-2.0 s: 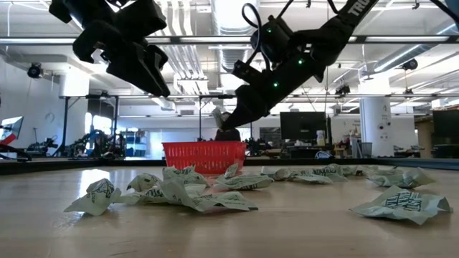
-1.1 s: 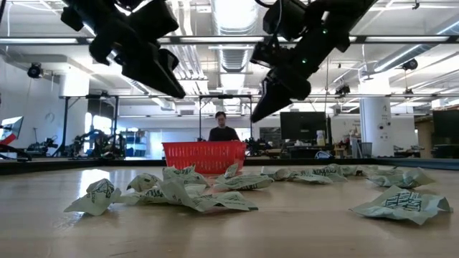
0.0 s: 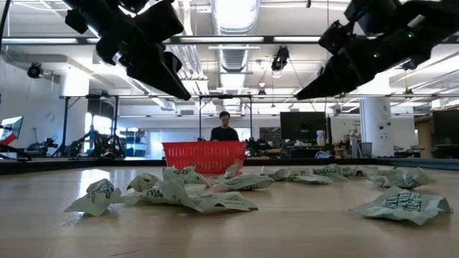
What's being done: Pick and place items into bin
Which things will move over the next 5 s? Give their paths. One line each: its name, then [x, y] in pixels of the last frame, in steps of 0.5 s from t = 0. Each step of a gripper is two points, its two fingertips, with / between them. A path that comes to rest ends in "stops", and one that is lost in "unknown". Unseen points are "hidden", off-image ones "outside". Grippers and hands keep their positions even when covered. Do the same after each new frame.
crumpled paper: [171, 173] [171, 173] [171, 173] [170, 174] [169, 174] [171, 170] [186, 133] [200, 114] [205, 121] hidden hidden
robot's left gripper: [189, 98]/[185, 97] [178, 106]/[171, 103] [173, 163]/[164, 164] [182, 160]/[172, 163] [183, 179]/[172, 184] [174, 174]/[173, 174] [184, 134]/[184, 134] [194, 111]/[194, 111] [196, 121]/[196, 121] [196, 120]/[197, 123] [197, 116]/[198, 122]
robot's right gripper: [298, 98]/[297, 98] [303, 98]/[302, 99] [304, 98]/[303, 99] [305, 100]/[304, 101] [306, 102]/[305, 103] stops

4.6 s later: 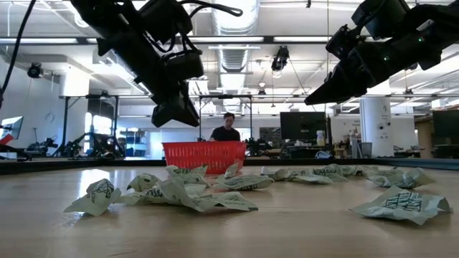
crumpled paper: [287, 173] [287, 173] [287, 173] [287, 173] [287, 173] [282, 162] [277, 151] [273, 140] [241, 132] [216, 125] hidden
robot's left gripper: [197, 119]/[197, 124] [199, 115]/[200, 120] [201, 110]/[201, 115] [207, 85]/[197, 82] [175, 42]/[167, 37] [155, 21]/[147, 14] [155, 24]/[147, 17] [154, 23]/[147, 16] [154, 21]/[146, 14] [153, 24]/[146, 17] [153, 29]/[145, 22]
robot's right gripper: [306, 102]/[305, 103] [308, 104]/[307, 105] [315, 108]/[313, 110] [304, 132]/[300, 134] [304, 150]/[299, 151] [306, 174]/[302, 174] [304, 175]/[303, 175] [277, 145]/[277, 145] [233, 112]/[233, 112] [221, 130]/[221, 130] [224, 122]/[227, 120]

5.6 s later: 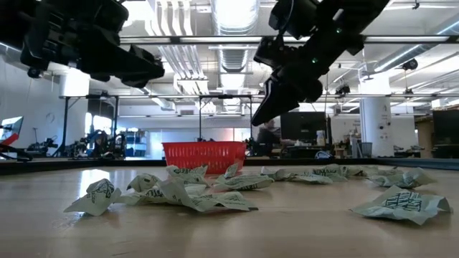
crumpled paper: [145, 183] [145, 183] [145, 183] [145, 183] [147, 178] [151, 164] [171, 135] [195, 116] hidden hidden hidden
robot's left gripper: [164, 73]/[154, 68] [169, 87]/[159, 83] [151, 115]/[135, 113] [160, 157]/[141, 157] [157, 186]/[138, 190] [153, 188]/[150, 188] [175, 134]/[175, 134] [190, 113]/[190, 113] [190, 121]/[190, 123] stops
robot's right gripper: [254, 125]/[253, 124] [282, 147]/[279, 148] [286, 151]/[284, 151] [286, 151]/[284, 151] [286, 151]/[284, 151] [286, 151]/[284, 151] [286, 151]/[284, 151] [287, 152]/[285, 152] [289, 153]/[287, 153] [292, 154]/[290, 155] [284, 166]/[281, 167]

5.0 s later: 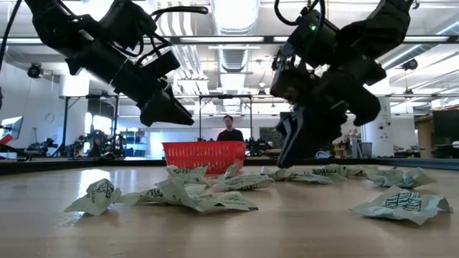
crumpled paper: [277, 174] [277, 174] [278, 174] [271, 169] [251, 142] [233, 104] [227, 122] hidden hidden hidden hidden
robot's left gripper: [190, 118]/[192, 123] [190, 118]/[192, 122] [190, 117]/[192, 122] [190, 118]/[192, 122] [190, 117]/[192, 122] [190, 116]/[192, 122] [189, 114]/[190, 119] [188, 114]/[189, 119] [188, 114]/[190, 118] [197, 111]/[193, 112] [195, 110]/[187, 107]
robot's right gripper: [284, 166]/[281, 167] [282, 161]/[273, 164] [279, 175]/[271, 176] [270, 171]/[270, 171] [242, 135]/[242, 135] [227, 104]/[227, 104] [220, 122]/[220, 122] [220, 123]/[222, 122] [249, 128]/[250, 126] [300, 149]/[299, 147] [307, 160]/[306, 159]

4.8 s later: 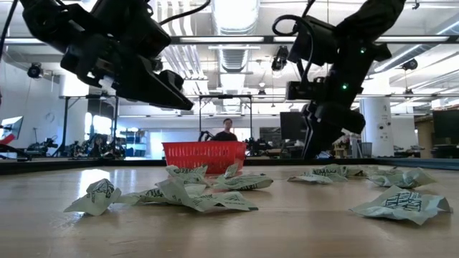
crumpled paper: [194, 173] [194, 173] [197, 174] [199, 175] [203, 160] [210, 121] [209, 112] hidden hidden hidden hidden
robot's left gripper: [192, 107]/[184, 105] [195, 140]/[190, 140] [201, 158]/[196, 159] [207, 176]/[202, 179] [204, 178]/[204, 178] [224, 114]/[224, 114] [210, 114]/[210, 114] [201, 121]/[202, 122] [202, 114]/[205, 118] [194, 86]/[195, 89] [193, 98]/[193, 102]
robot's right gripper: [307, 160]/[305, 158] [307, 160]/[306, 158] [305, 159]/[304, 158] [303, 159]/[302, 157] [303, 159]/[302, 157] [301, 158]/[300, 157] [300, 157]/[299, 156] [300, 157]/[299, 156] [299, 157]/[298, 156] [312, 165]/[310, 166] [324, 165]/[322, 168]

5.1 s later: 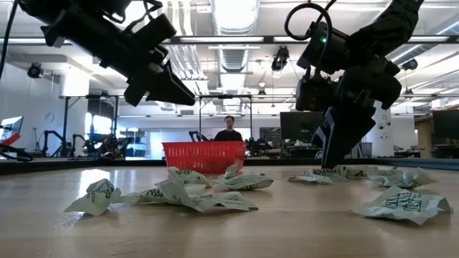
crumpled paper: [327, 175] [327, 175] [318, 169] [286, 145] [241, 108] [235, 113] [226, 118] hidden hidden hidden hidden
robot's left gripper: [193, 98]/[193, 102] [192, 97]/[193, 102] [192, 97]/[193, 102] [192, 98]/[192, 102] [191, 93]/[192, 97] [191, 94]/[191, 98] [190, 95]/[190, 99] [190, 96]/[191, 100] [186, 99]/[178, 99] [197, 153]/[186, 155] [192, 181]/[181, 185]
robot's right gripper: [328, 168]/[325, 171] [336, 170]/[330, 175] [337, 174]/[337, 174] [290, 150]/[290, 150] [246, 108]/[246, 108] [240, 115]/[240, 115] [231, 121]/[231, 121] [228, 121]/[231, 119] [262, 143]/[262, 141] [288, 148]/[287, 147] [291, 146]/[290, 145]

